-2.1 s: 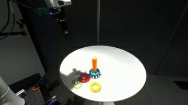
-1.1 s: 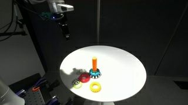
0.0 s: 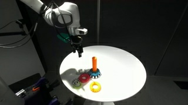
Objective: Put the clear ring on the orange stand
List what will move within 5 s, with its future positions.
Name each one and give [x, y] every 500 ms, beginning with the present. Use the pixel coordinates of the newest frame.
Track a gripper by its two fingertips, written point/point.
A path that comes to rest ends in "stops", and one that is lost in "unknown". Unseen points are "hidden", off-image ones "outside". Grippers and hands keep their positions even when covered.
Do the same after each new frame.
clear ring: [82, 71] [82, 71] [82, 71] [82, 71] [82, 71] [82, 71] [82, 71] [82, 72] [82, 72] [84, 69] [85, 66]
gripper: [80, 57]/[75, 53] [83, 62]/[77, 58] [83, 63]/[77, 58] [82, 66]/[77, 62] [82, 68]/[76, 64] [82, 69]/[77, 65] [83, 71]/[78, 67] [83, 72]/[79, 68] [82, 71]/[80, 70] [83, 69]/[82, 68] [84, 65]/[82, 64]

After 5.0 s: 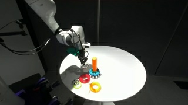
clear ring: [85, 66] [85, 61] [87, 56] [90, 53] [93, 53] [94, 54] [95, 56] [95, 57] [95, 58] [95, 59] [95, 63]
gripper: [84, 65]/[82, 64] [84, 60]/[83, 59] [86, 55]/[84, 54] [90, 53]/[88, 52] [92, 52]/[90, 51] [93, 54]/[92, 52] [94, 56]/[93, 55] [95, 56]/[94, 55] [95, 57]/[92, 54] [95, 58]/[91, 54] [96, 59]/[91, 55]

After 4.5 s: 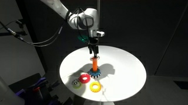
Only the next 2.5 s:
clear ring: [95, 59] [95, 62] [95, 66] [95, 69] stops
gripper: [95, 58]/[91, 54] [96, 59]/[91, 55] [95, 61]/[90, 57] [89, 62]/[84, 57] [84, 57]/[78, 53] [81, 52]/[76, 48]

